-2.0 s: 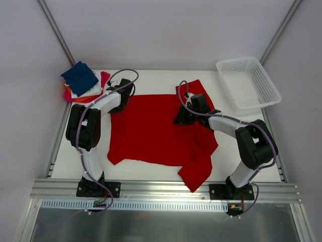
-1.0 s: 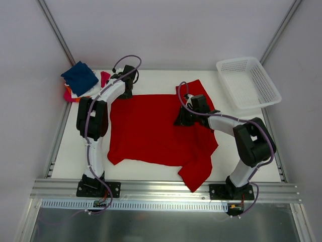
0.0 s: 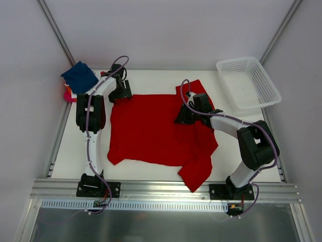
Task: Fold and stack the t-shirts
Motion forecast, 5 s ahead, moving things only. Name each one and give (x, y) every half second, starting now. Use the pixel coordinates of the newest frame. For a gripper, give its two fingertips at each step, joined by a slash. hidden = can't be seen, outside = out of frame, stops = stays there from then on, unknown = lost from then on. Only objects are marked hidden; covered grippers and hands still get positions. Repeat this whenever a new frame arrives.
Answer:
red t-shirt: (164, 132) (164, 132) (164, 132) (164, 132) (164, 132) (164, 132) (163, 131) (162, 130) (159, 128) stops
robot's left gripper: (117, 103)/(129, 100) (119, 100)/(131, 96) (111, 98)/(123, 94) (110, 95)/(122, 91) (114, 92)/(127, 88) (120, 97)/(133, 93) (120, 100)/(133, 95) (118, 98)/(132, 92) (117, 90)/(130, 84) (116, 92)/(129, 85) (108, 93)/(122, 86)
robot's right gripper: (175, 121)/(176, 121) (175, 121)/(177, 121) (175, 122)/(177, 122) (173, 117)/(175, 117) (173, 118)/(175, 119) (173, 118)/(175, 119) (173, 118)/(175, 119) (173, 117)/(175, 117) (175, 115)/(176, 115) (175, 116)/(177, 116) (190, 100)/(193, 101)

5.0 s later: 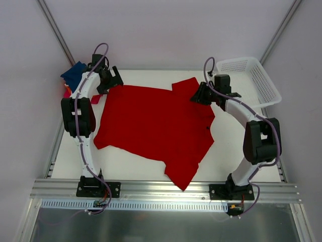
robot's left gripper: (108, 93)/(122, 86) (107, 90)/(121, 84) (106, 93)/(119, 87) (104, 91)/(117, 84) (104, 90)/(117, 83) (103, 99)/(116, 91) (100, 109)/(115, 101) (101, 134)/(116, 125) (99, 144)/(112, 132) (104, 153)/(111, 142) (96, 155)/(103, 145)
robot's right gripper: (190, 100)/(193, 101) (194, 90)/(196, 91) (202, 84)/(207, 87) (201, 83)/(205, 86) (197, 81)/(200, 85) (199, 90)/(203, 93) (195, 106)/(200, 109) (191, 122)/(197, 124) (192, 128)/(198, 129) stops

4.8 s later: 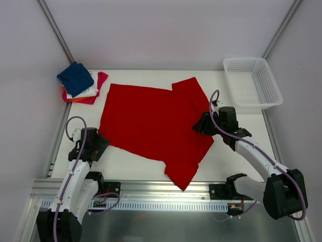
robot's left gripper: (101, 152)/(107, 142) (94, 158)/(99, 150) (93, 153)/(98, 146) (96, 149)/(100, 144) (100, 146)/(101, 146) stops
robot's right gripper: (192, 127)/(198, 128) (192, 127)/(198, 128) (192, 127)/(198, 128) (192, 126)/(198, 127) (193, 126)/(199, 127) (196, 140)/(202, 140) (197, 158)/(203, 158) (194, 166)/(200, 166) (192, 179)/(198, 179) (186, 182)/(192, 180) (182, 182)/(188, 180)

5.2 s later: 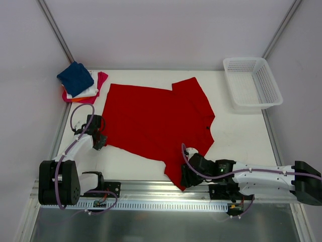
robot's right gripper: (181, 184)/(186, 181) (181, 186)/(184, 184) (183, 187)/(186, 186) (186, 187)/(190, 185) (185, 181)/(189, 178) (184, 188)/(188, 185) (187, 190)/(191, 187) (186, 191)/(191, 188) (185, 192)/(192, 188) (184, 189)/(190, 186) (186, 187)/(186, 187)

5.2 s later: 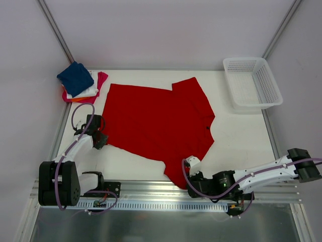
red t-shirt: (158, 127) (158, 126) (158, 127) (158, 127) (158, 127) (158, 127) (158, 127) (158, 127) (158, 127) (159, 125) (160, 120)
robot's left gripper: (104, 144)/(104, 143) (104, 139)/(104, 139) (104, 132)/(105, 132) (104, 132)/(105, 132) (104, 133)/(105, 133) (106, 134)/(106, 134) (107, 134)/(107, 134) (107, 134)/(107, 134) (107, 135)/(107, 135) (107, 135)/(107, 135) (105, 128)/(105, 127)
robot's right gripper: (186, 186)/(186, 186) (187, 168)/(187, 168) (195, 146)/(195, 146) (190, 169)/(194, 168) (184, 183)/(191, 180) (180, 188)/(189, 183) (180, 190)/(188, 185) (180, 190)/(186, 187) (182, 189)/(182, 189) (185, 174)/(185, 174) (199, 152)/(199, 152)

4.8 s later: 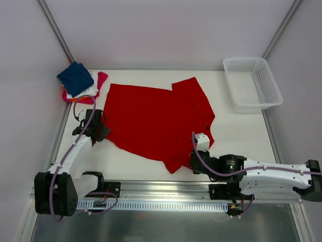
red t-shirt: (159, 124) (160, 117) (160, 115) (160, 113) (160, 111) stops
robot's left gripper: (106, 133)/(106, 133) (103, 123)/(104, 123) (102, 123)/(102, 122) (101, 113)/(102, 113) (104, 108)/(104, 108) (106, 106)/(106, 106) (108, 103)/(108, 103) (108, 102)/(109, 102) (103, 107)/(113, 97) (105, 110)/(116, 100) (114, 113)/(126, 103)
robot's right gripper: (191, 162)/(191, 162) (207, 140)/(207, 140) (211, 131)/(211, 131) (214, 124)/(214, 124) (213, 115)/(213, 115) (211, 112)/(211, 112) (210, 108)/(210, 108) (209, 109)/(209, 109) (205, 108)/(212, 108) (197, 114)/(203, 114) (195, 117)/(201, 117)

